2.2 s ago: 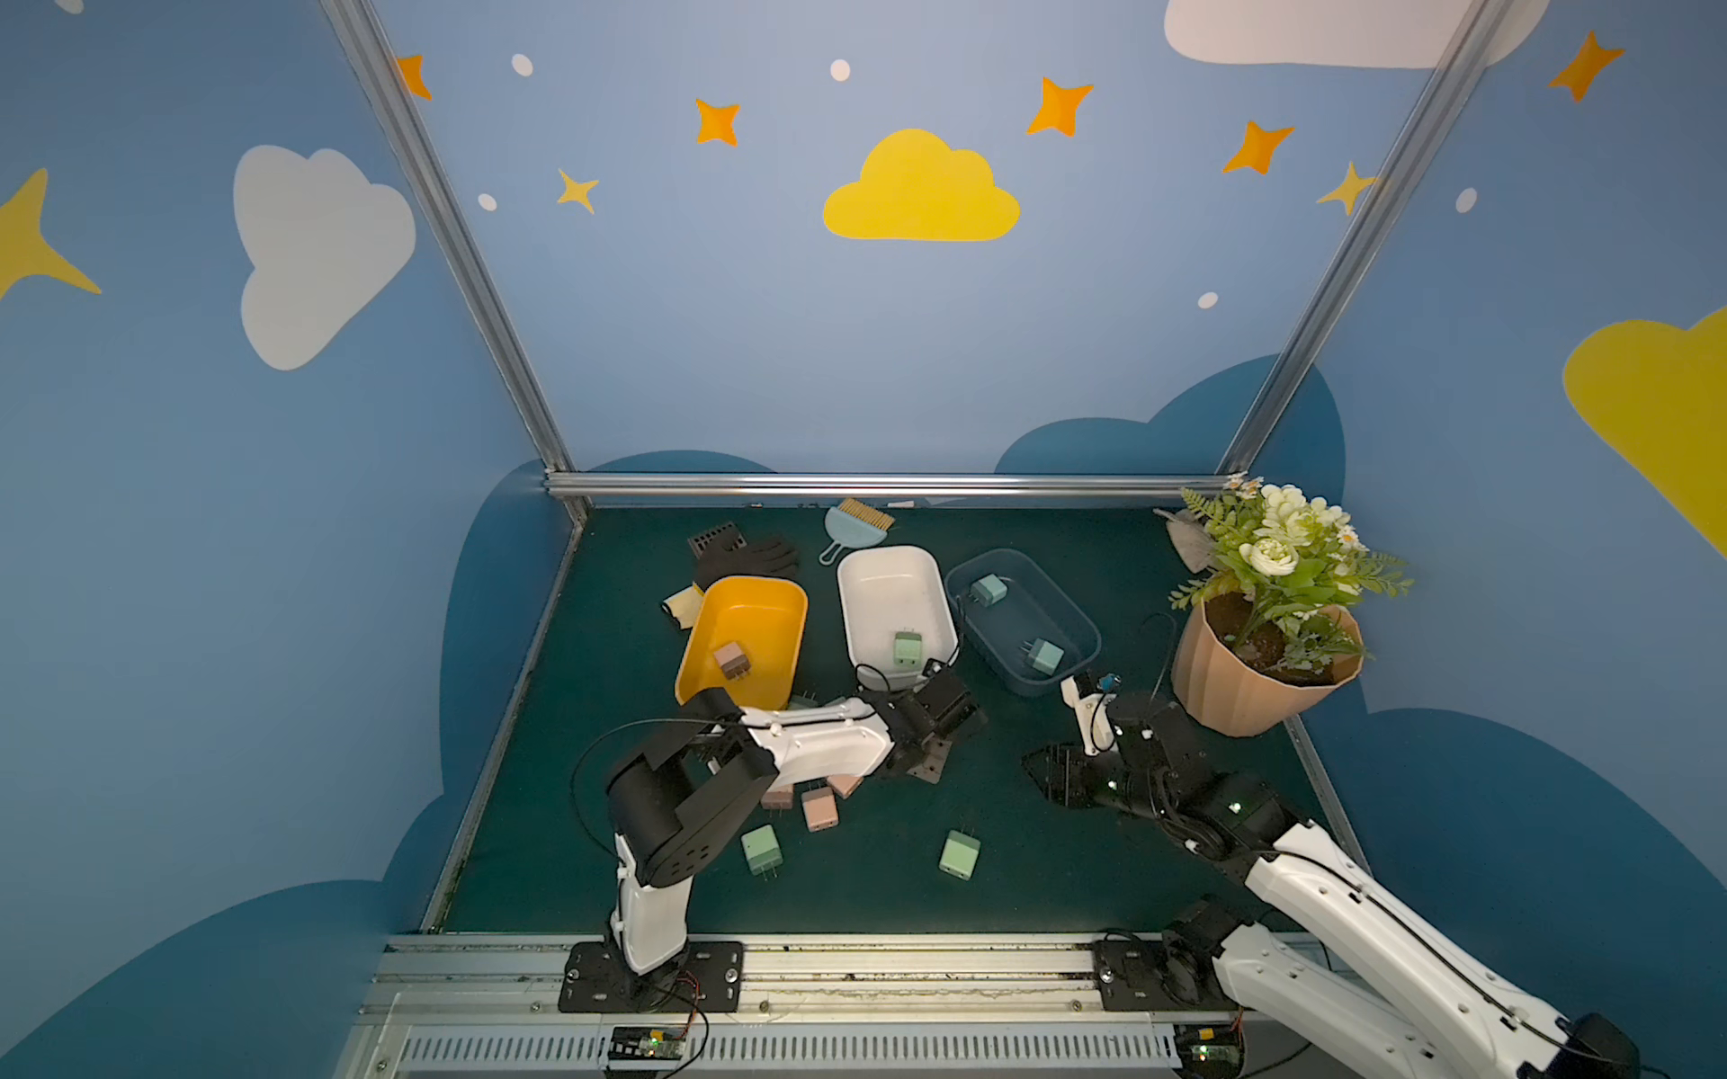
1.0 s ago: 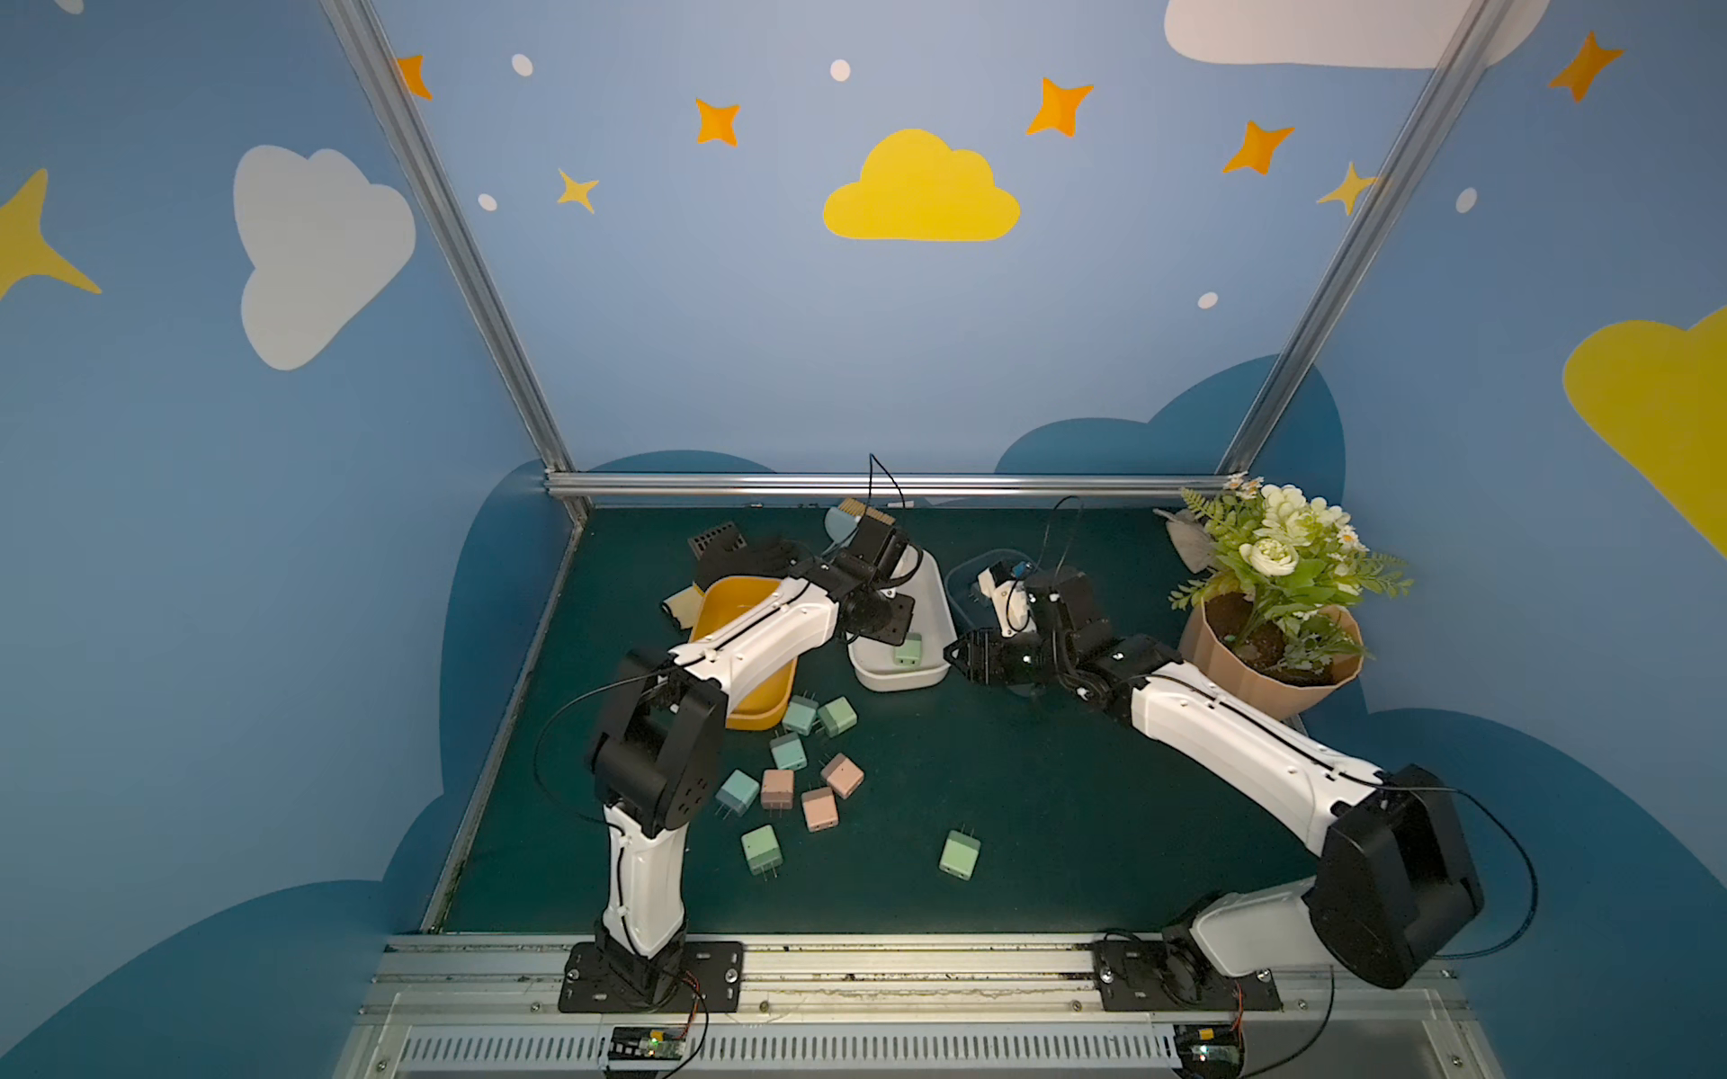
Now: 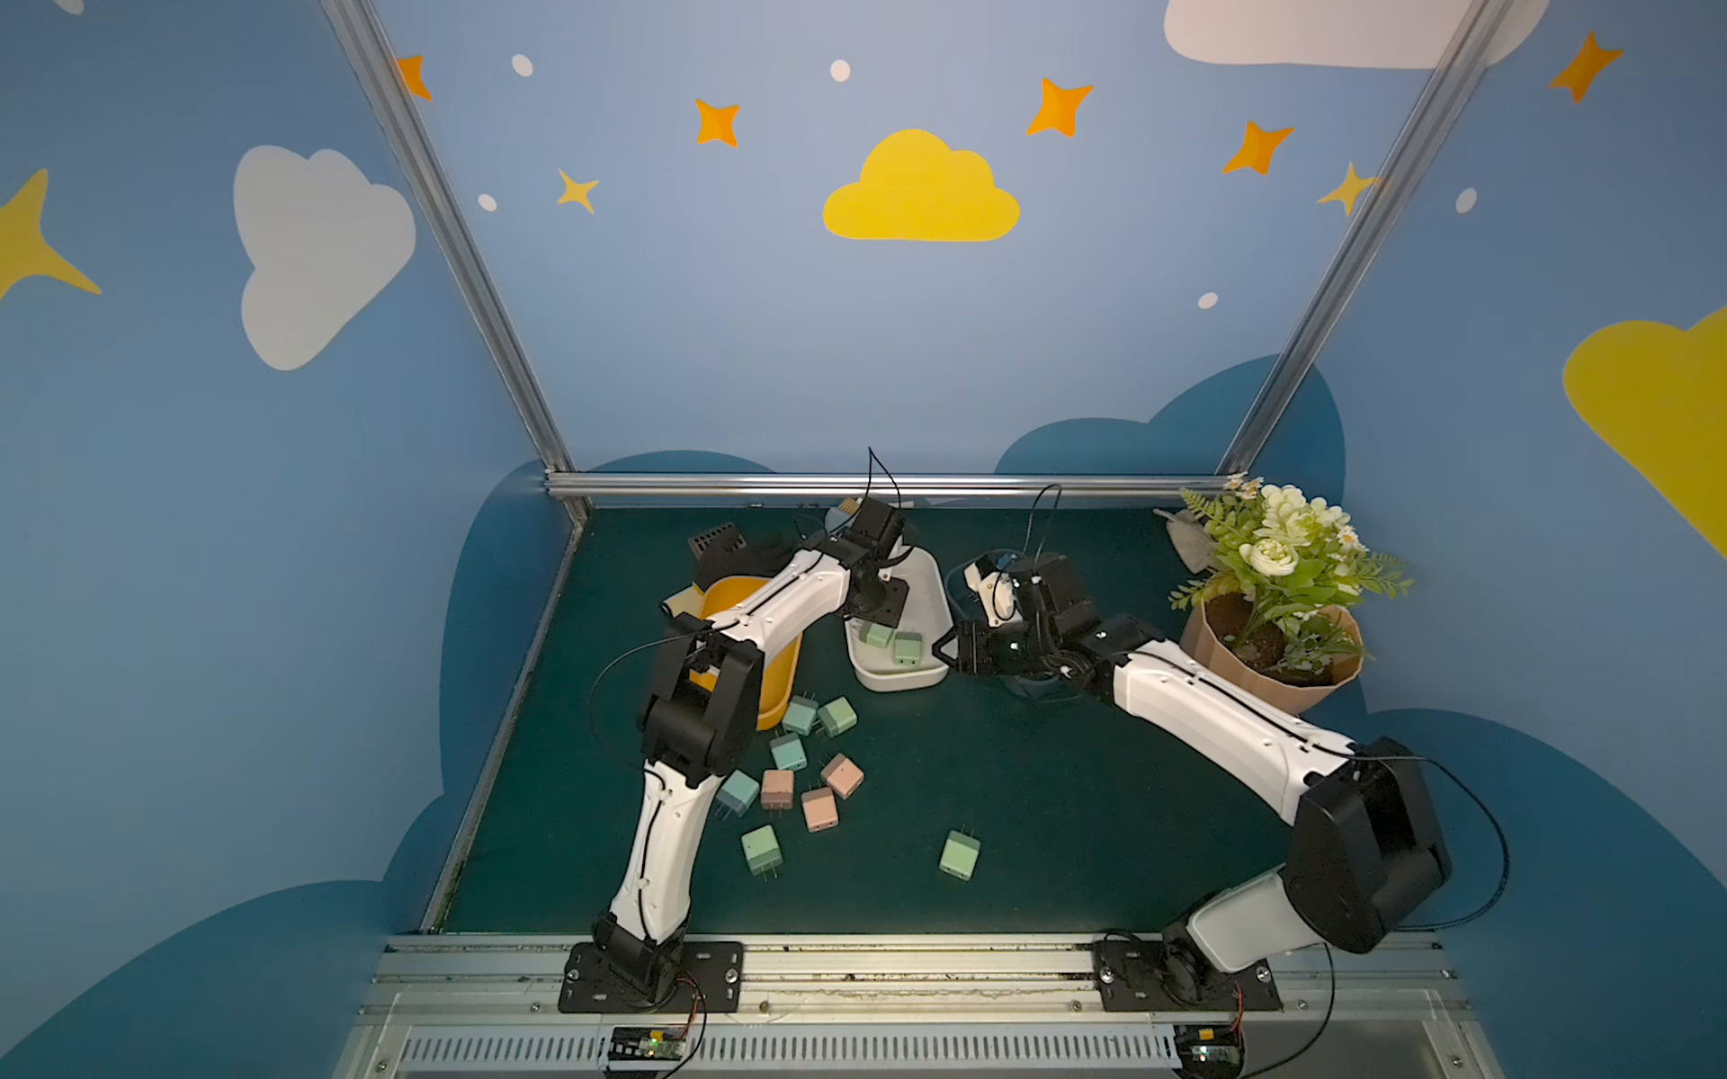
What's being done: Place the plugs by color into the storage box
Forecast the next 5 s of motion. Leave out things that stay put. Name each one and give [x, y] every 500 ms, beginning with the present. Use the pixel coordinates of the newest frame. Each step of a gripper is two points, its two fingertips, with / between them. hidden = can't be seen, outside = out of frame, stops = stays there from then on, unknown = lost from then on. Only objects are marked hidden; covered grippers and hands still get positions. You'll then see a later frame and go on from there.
robot's left gripper: [861, 603]/[893, 611] [848, 622]/[883, 635] [830, 702]/[866, 715] [822, 743]/[857, 753] [825, 766]/[860, 775] [820, 765]/[856, 777] [817, 774]/[854, 787] [820, 776]/[852, 787] [822, 759]/[851, 770] [812, 742]/[842, 754] [794, 683]/[825, 689]
robot's right gripper: [934, 648]/[958, 648] [938, 668]/[963, 665] [916, 727]/[941, 721] [899, 751]/[926, 742] [898, 760]/[926, 750] [898, 763]/[926, 755] [901, 769]/[931, 761] [902, 768]/[932, 760] [903, 768]/[932, 759] [903, 755]/[932, 746] [895, 735]/[925, 725]

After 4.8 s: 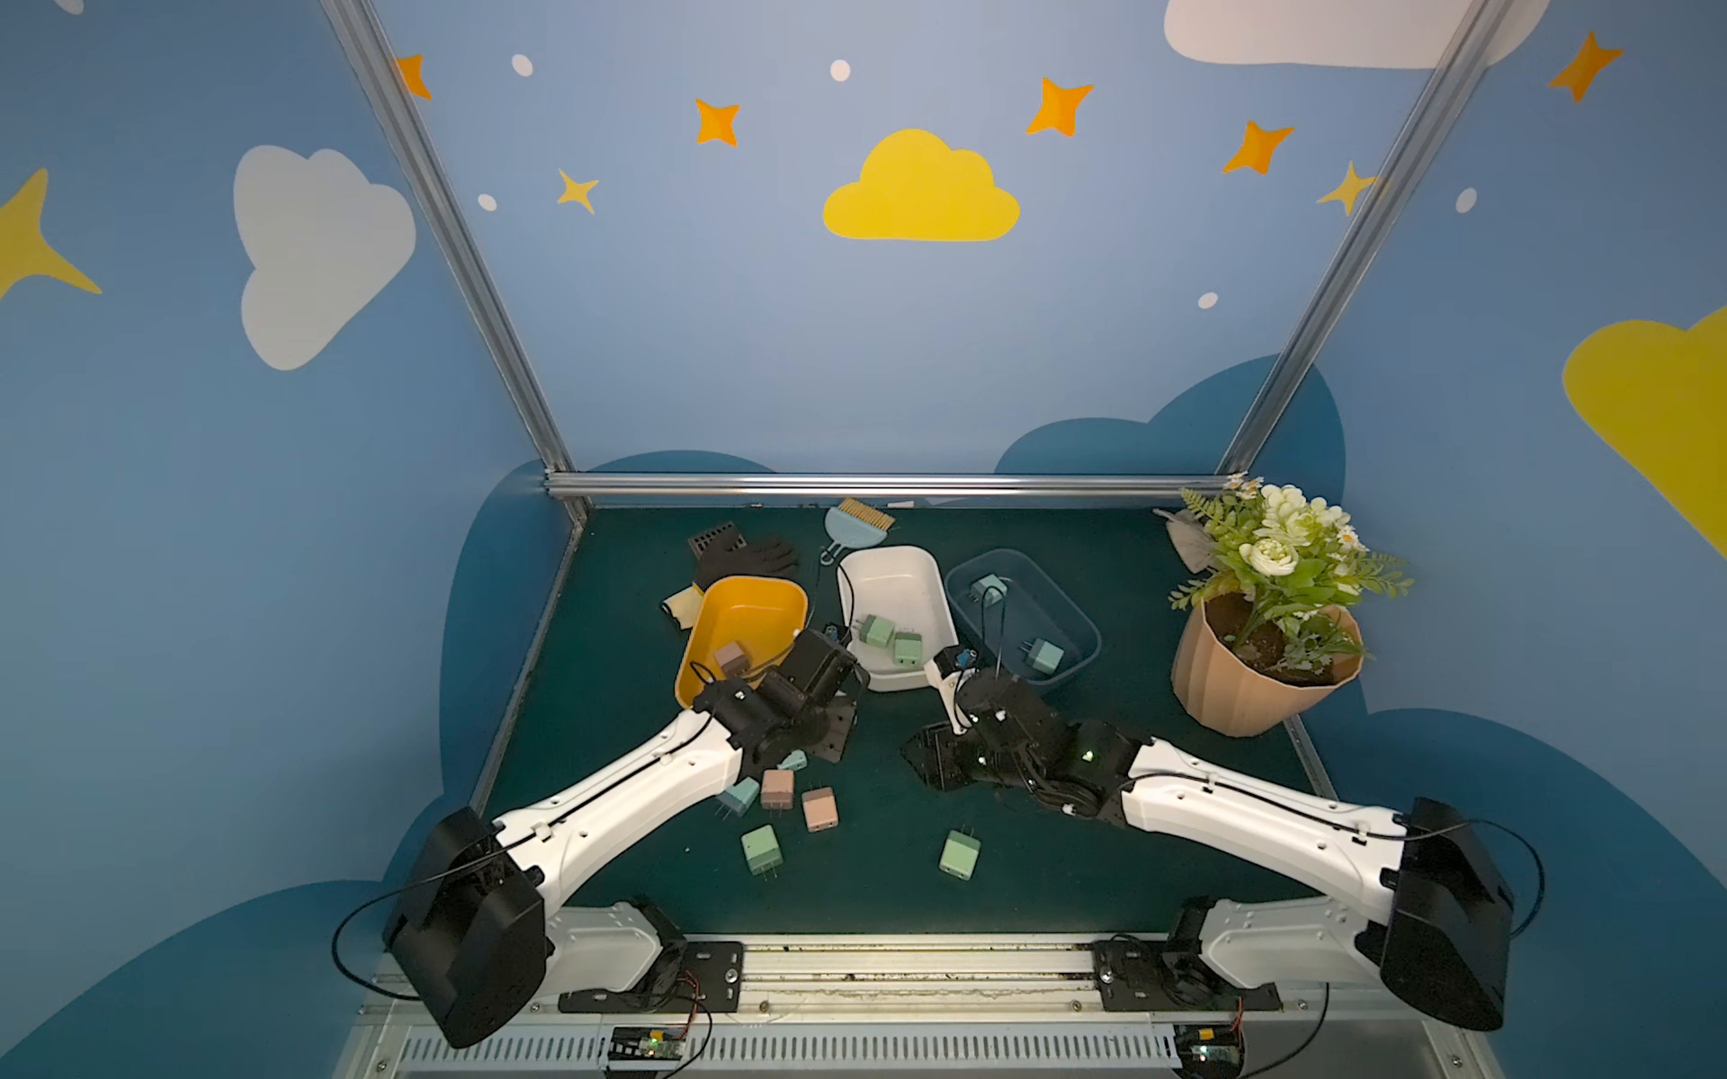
robot's left gripper: [810, 712]/[841, 721] [772, 658]/[802, 660] [765, 629]/[794, 629] [756, 622]/[791, 618] [754, 613]/[791, 609] [755, 609]/[791, 607] [799, 631]/[838, 647] [771, 718]/[810, 736] [843, 801]/[863, 845] [858, 851]/[862, 906] [853, 847]/[855, 903]
robot's right gripper: [902, 746]/[931, 737] [881, 721]/[911, 710] [845, 690]/[874, 678] [837, 699]/[867, 689] [840, 713]/[869, 703] [847, 721]/[876, 712] [842, 745]/[872, 732] [883, 775]/[913, 760] [954, 827]/[988, 811] [953, 850]/[988, 833] [942, 858]/[976, 841]

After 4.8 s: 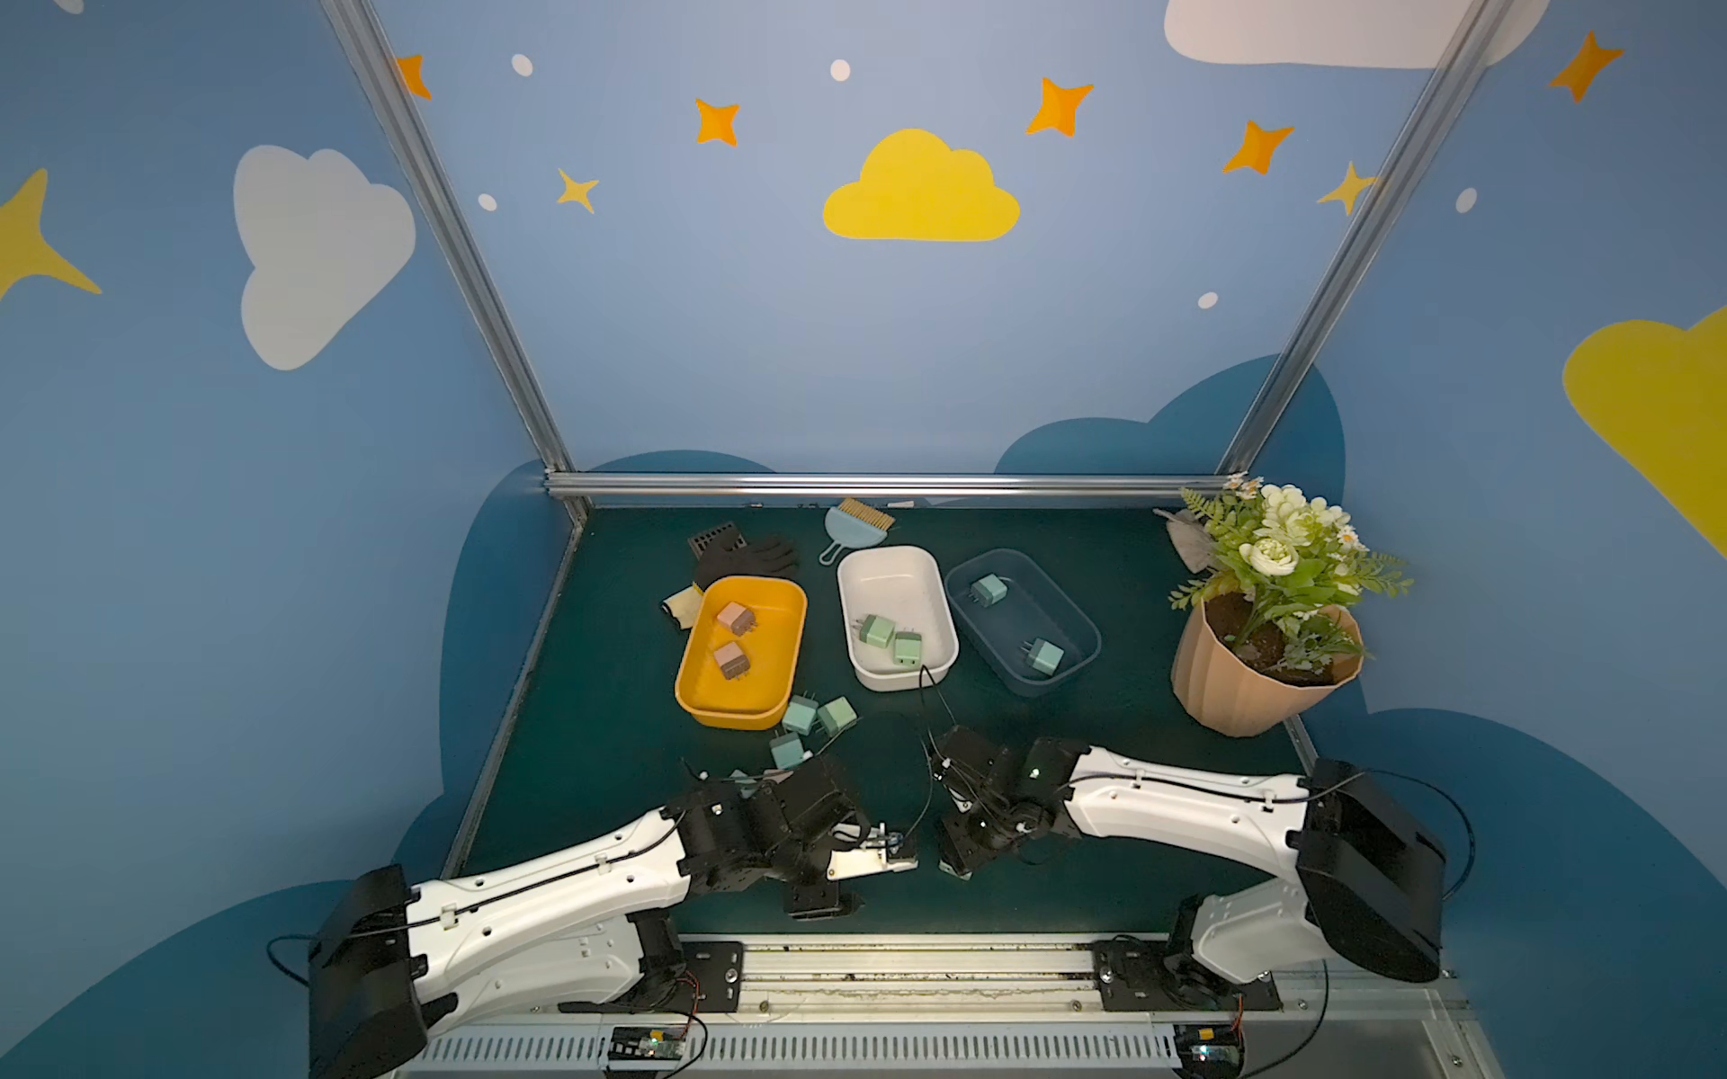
robot's left gripper: [855, 846]/[857, 902] [853, 843]/[855, 902] [852, 841]/[855, 899] [848, 845]/[850, 903] [842, 817]/[849, 875] [823, 730]/[854, 779] [821, 652]/[863, 683] [842, 625]/[880, 650] [834, 615]/[874, 640] [820, 609]/[861, 636] [804, 637]/[847, 660]
robot's right gripper: [943, 854]/[977, 836] [934, 868]/[967, 848] [934, 875]/[966, 854] [930, 876]/[958, 857] [933, 842]/[960, 824] [922, 723]/[950, 712] [909, 626]/[936, 620] [908, 617]/[934, 610] [898, 611]/[929, 604] [875, 619]/[906, 608] [867, 669]/[897, 655]

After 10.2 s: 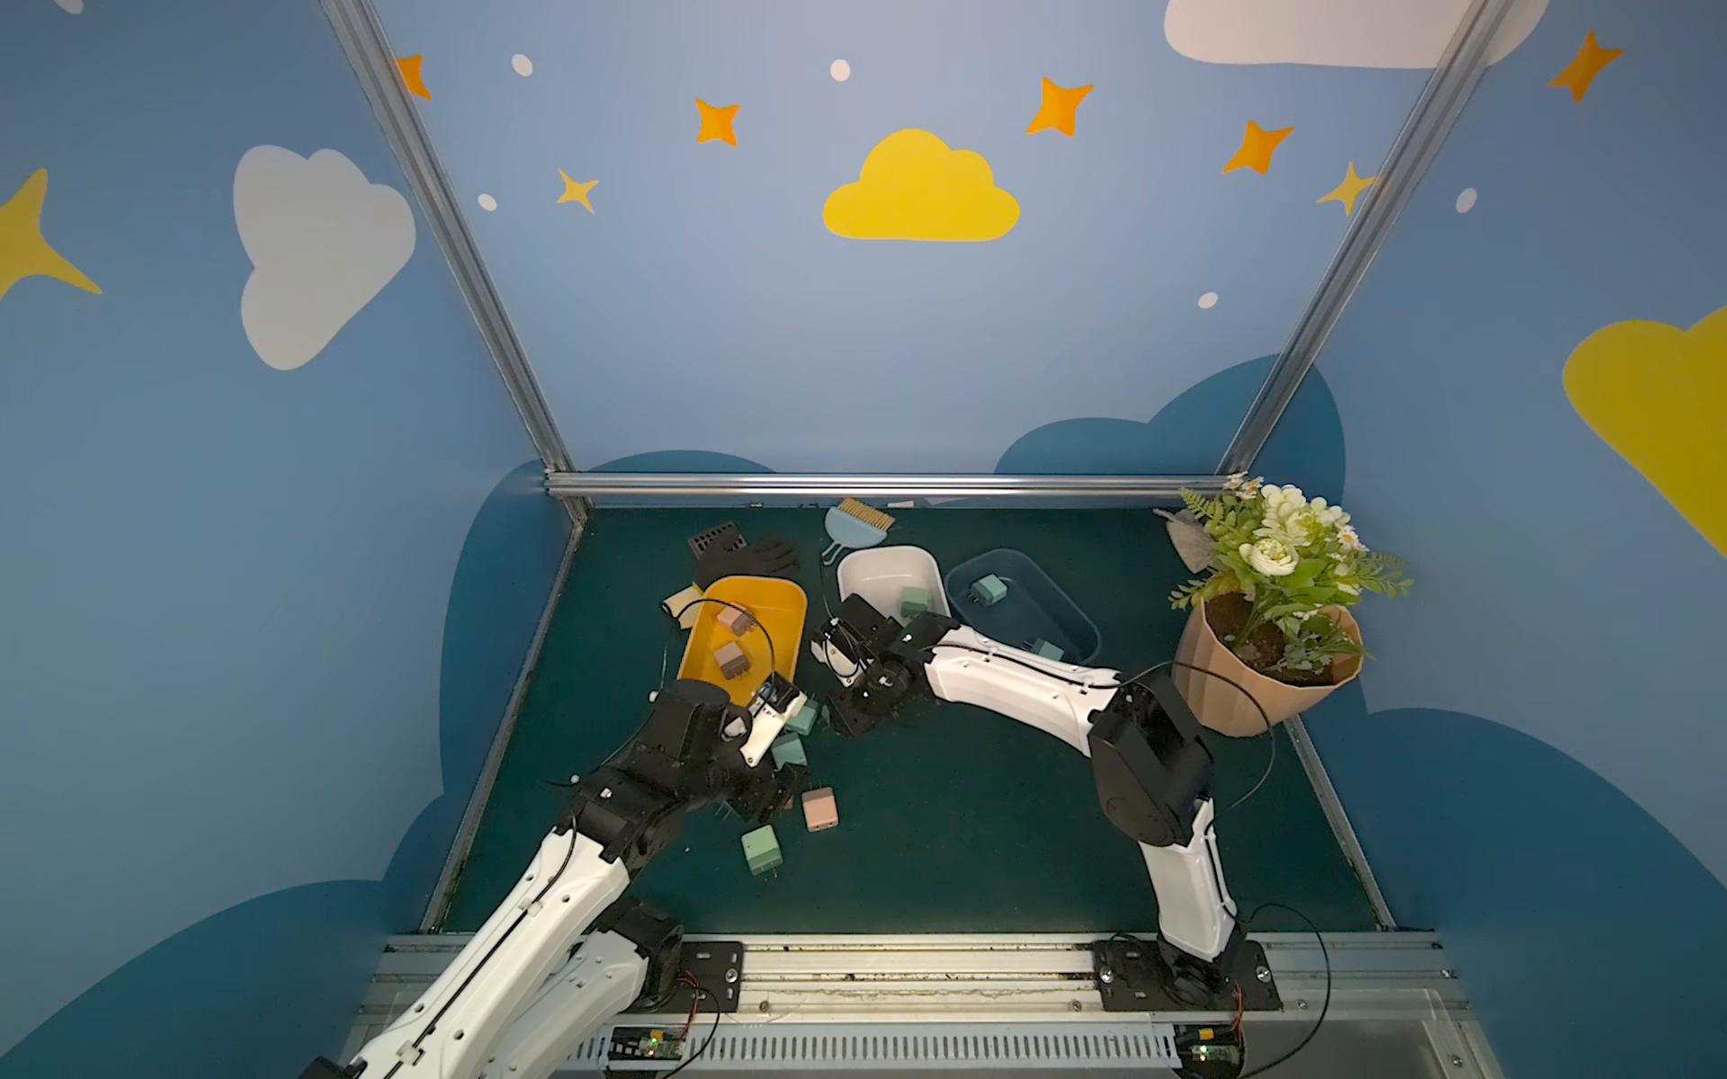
green plug: hidden [842, 701] hidden hidden [880, 583] [880, 585] hidden [890, 588] stops
robot's left gripper: [768, 739]/[808, 773] [775, 739]/[813, 775] [797, 705]/[834, 740] [808, 642]/[844, 676] [804, 637]/[840, 672] [800, 640]/[835, 675] [825, 660]/[860, 697] [818, 725]/[853, 750] [788, 761]/[821, 769] [787, 805]/[828, 808] [796, 815]/[840, 818]
robot's right gripper: [836, 723]/[858, 709] [841, 707]/[864, 695] [888, 638]/[912, 631] [890, 588]/[913, 584] [865, 582]/[887, 579] [851, 586]/[877, 581] [863, 630]/[892, 622] [891, 717]/[918, 707] [885, 750]/[913, 738] stops

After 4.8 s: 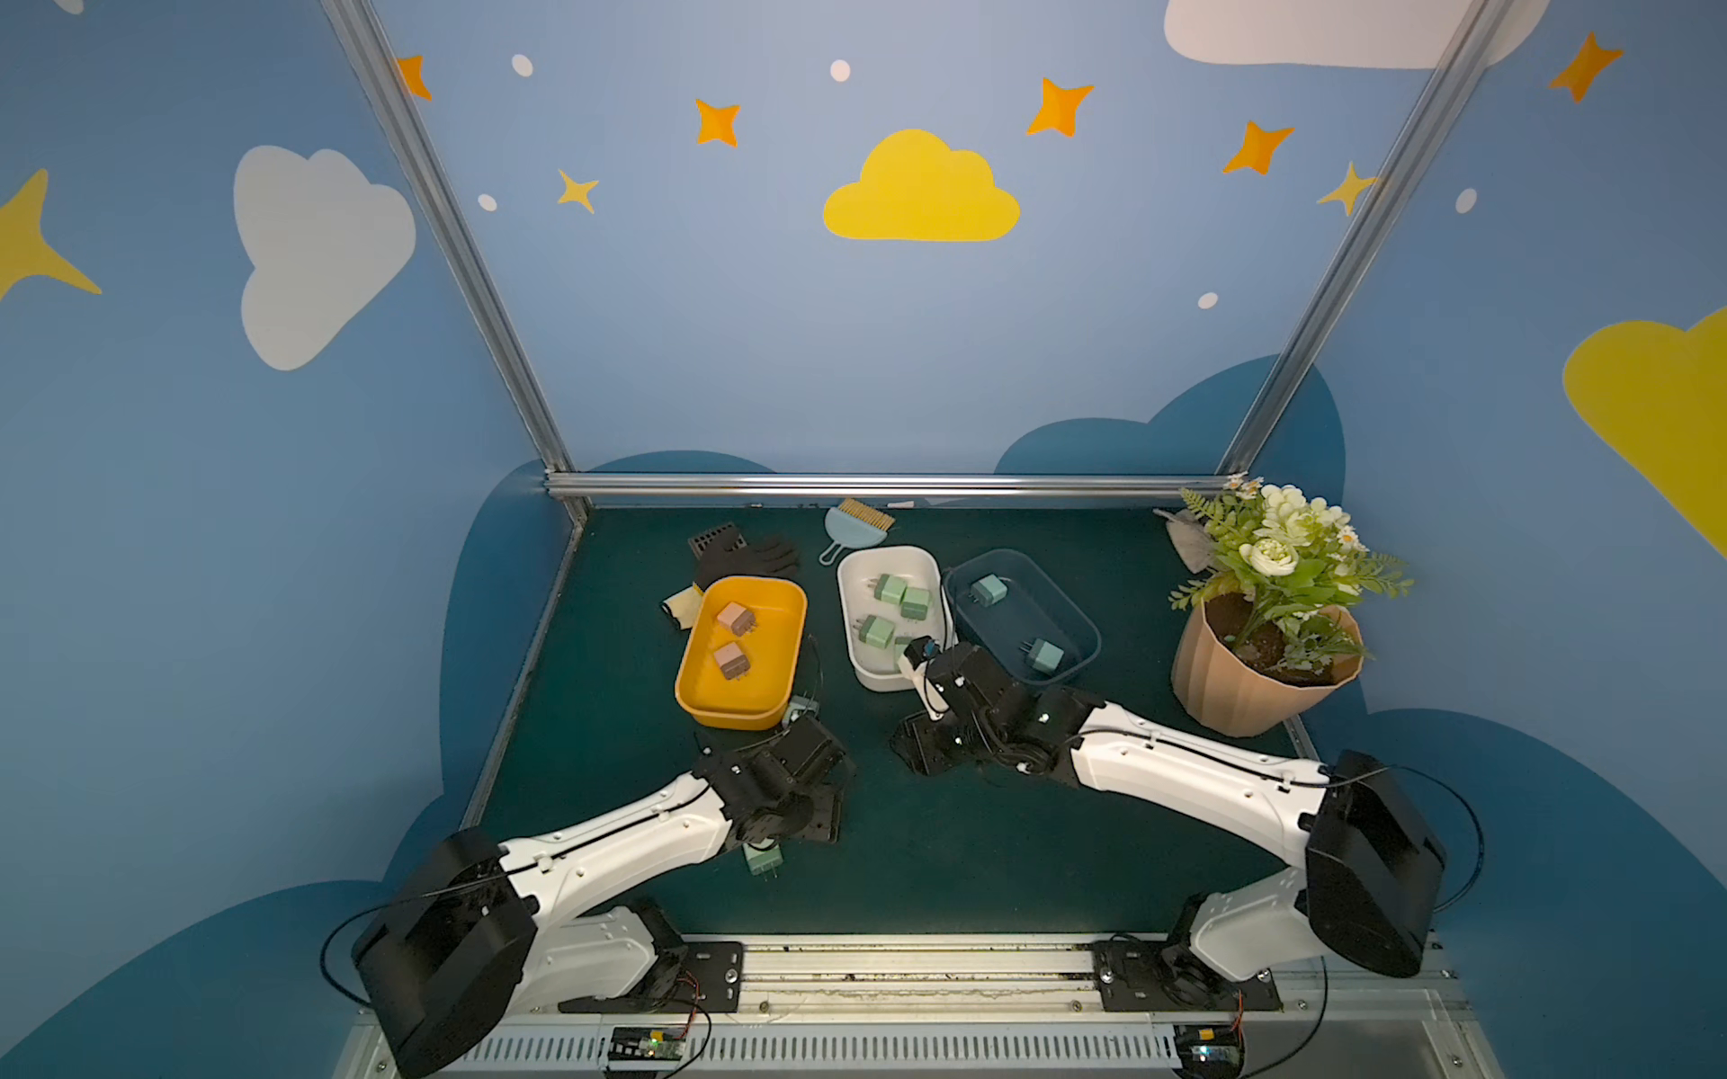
pink plug: hidden hidden hidden hidden hidden [815, 655] hidden hidden hidden [770, 669] [766, 669]
robot's left gripper: [791, 812]/[835, 814] [808, 817]/[845, 822] [813, 813]/[840, 817] [810, 806]/[836, 811] [806, 736]/[833, 742] [788, 666]/[813, 669] [782, 637]/[805, 640] [768, 639]/[791, 640] [756, 637]/[787, 637] [745, 615]/[777, 617] [742, 630]/[774, 633]
robot's right gripper: [892, 742]/[920, 729] [894, 745]/[923, 732] [888, 754]/[914, 741] [887, 772]/[909, 760] [891, 747]/[915, 733] [877, 711]/[902, 699] [863, 693]/[890, 681] [857, 712]/[884, 700] [854, 720]/[880, 709] [832, 729]/[858, 716] [783, 760]/[807, 737]

